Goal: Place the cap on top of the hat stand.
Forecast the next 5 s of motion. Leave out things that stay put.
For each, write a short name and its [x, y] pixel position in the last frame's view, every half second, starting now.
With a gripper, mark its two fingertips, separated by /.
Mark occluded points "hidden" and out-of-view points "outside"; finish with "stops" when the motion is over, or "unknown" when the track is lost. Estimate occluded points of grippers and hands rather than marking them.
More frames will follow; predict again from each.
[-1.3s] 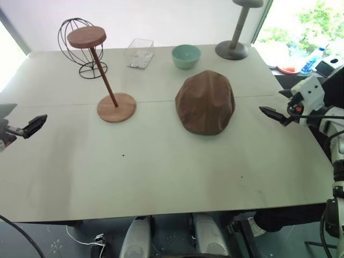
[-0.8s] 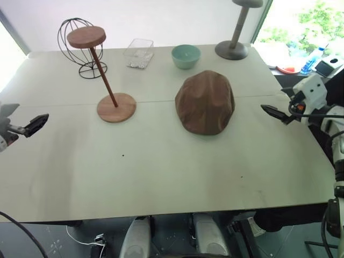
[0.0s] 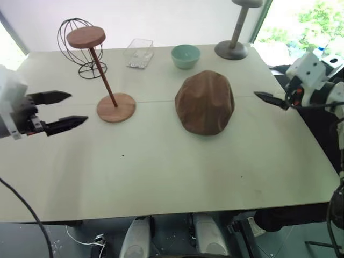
brown flat cap: [205, 103] [205, 103] [205, 103] [202, 103] [202, 93] [204, 76] [167, 40] [92, 12] [70, 36] [80, 47] [85, 51]
left gripper: [72, 95]/[89, 117] [112, 107]/[117, 132] [129, 110]/[130, 136] [129, 106]/[131, 131] [122, 95]/[128, 119] [109, 81]/[122, 104] [66, 72]/[71, 98] [13, 70]/[0, 105] outside outside outside
right gripper: [269, 68]/[253, 92] [235, 99]/[221, 124] [216, 120]/[203, 140] [208, 112]/[201, 125] [205, 96]/[202, 106] [207, 76]/[205, 83] [209, 63]/[206, 70] outside [86, 28]/[86, 36] [93, 49]/[95, 60] [107, 63]/[109, 86]

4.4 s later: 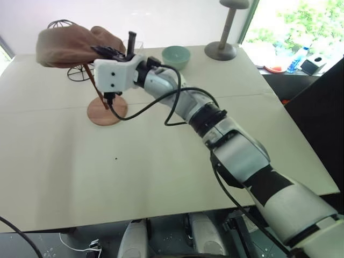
brown flat cap: [79, 47] [84, 50] [88, 53] [91, 53] [92, 52] [88, 52] [87, 50] [84, 37] [76, 29] [82, 44] [87, 56]
left gripper: outside outside [39, 55]/[13, 99] [59, 53]/[75, 90] [91, 53]/[101, 90] [99, 60]/[104, 81] [96, 58]/[96, 63] [79, 33]/[78, 39] [56, 25]/[61, 37] [48, 39]/[64, 65] [37, 61]/[60, 95]
right gripper: [90, 47]/[92, 55] [104, 60]/[106, 81] [133, 66]/[131, 96] [201, 44]/[193, 71] [200, 50]/[196, 69] [201, 53]/[194, 72] [199, 54]/[193, 74] [199, 54]/[193, 73] [203, 48]/[198, 66] stops

